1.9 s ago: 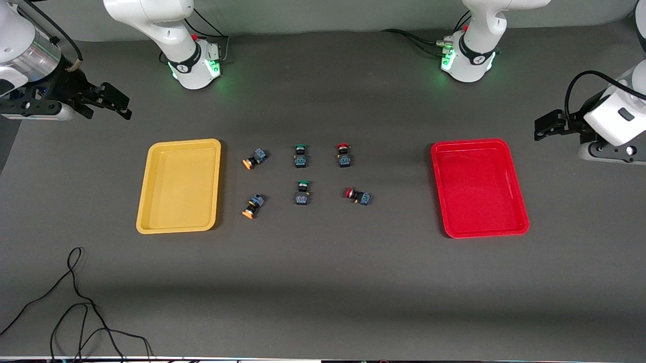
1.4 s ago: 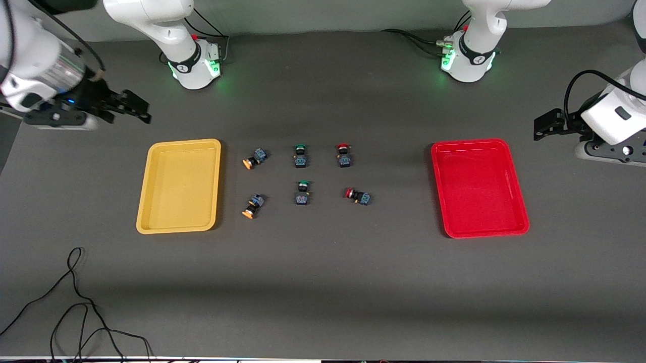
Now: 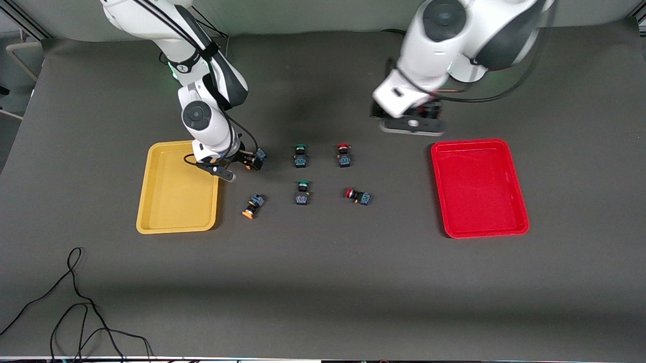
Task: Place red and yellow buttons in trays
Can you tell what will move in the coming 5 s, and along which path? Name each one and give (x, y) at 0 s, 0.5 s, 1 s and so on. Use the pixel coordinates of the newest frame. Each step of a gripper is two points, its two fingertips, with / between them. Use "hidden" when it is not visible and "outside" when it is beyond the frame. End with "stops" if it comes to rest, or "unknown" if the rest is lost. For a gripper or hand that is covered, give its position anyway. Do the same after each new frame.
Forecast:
yellow push button: (255, 158) (253, 158) (251, 158) (248, 158) (210, 157) (178, 156) (178, 161) (179, 166) stops
red push button: (343, 155) hidden hidden hidden hidden hidden hidden (457, 184) stops
robot's left gripper: (381, 122)/(416, 125) (344, 130)/(375, 132) (334, 153)/(361, 153) (332, 159)/(356, 156) (338, 161)/(348, 159) (361, 163)/(373, 161) (444, 172)/(457, 171) (459, 185)/(471, 184) (455, 189)/(478, 187) (450, 189)/(480, 183) (379, 190)/(400, 172)
robot's right gripper: (234, 159)/(256, 168) (239, 155)/(260, 165) (244, 158)/(256, 164) (244, 158)/(251, 162) (186, 152)/(195, 155) (171, 161)/(178, 164) (168, 166)/(179, 170) (160, 169)/(182, 178) (206, 185)/(229, 193) (240, 202)/(261, 211) (250, 202)/(264, 209)

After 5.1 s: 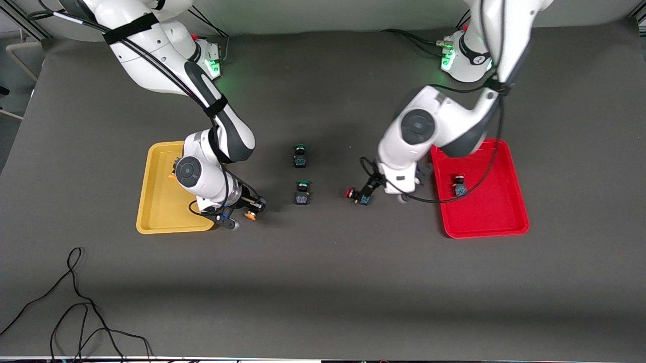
yellow push button: (254, 208) (225, 203) (196, 198) (179, 196) (182, 197) (185, 199) stops
red push button: (357, 197) (357, 197) (357, 197) (372, 195) (412, 188) (451, 180) (479, 176) (484, 179) (489, 181) stops
robot's left gripper: (368, 191)/(386, 169) (368, 201)/(374, 176) (365, 206)/(371, 182) (365, 207)/(368, 192) (371, 210)/(374, 199) (420, 198)/(430, 189) (488, 185)/(500, 181) (488, 187)/(500, 184) (497, 193)/(526, 187) (525, 182)/(560, 177) (538, 161)/(577, 160)
robot's right gripper: (252, 204)/(262, 208) (221, 201)/(229, 205) (165, 196)/(172, 199) (181, 194)/(187, 197) (170, 197)/(185, 204) (132, 197)/(157, 202) (91, 176)/(123, 176) (88, 172)/(122, 172) (86, 168)/(121, 168) stops

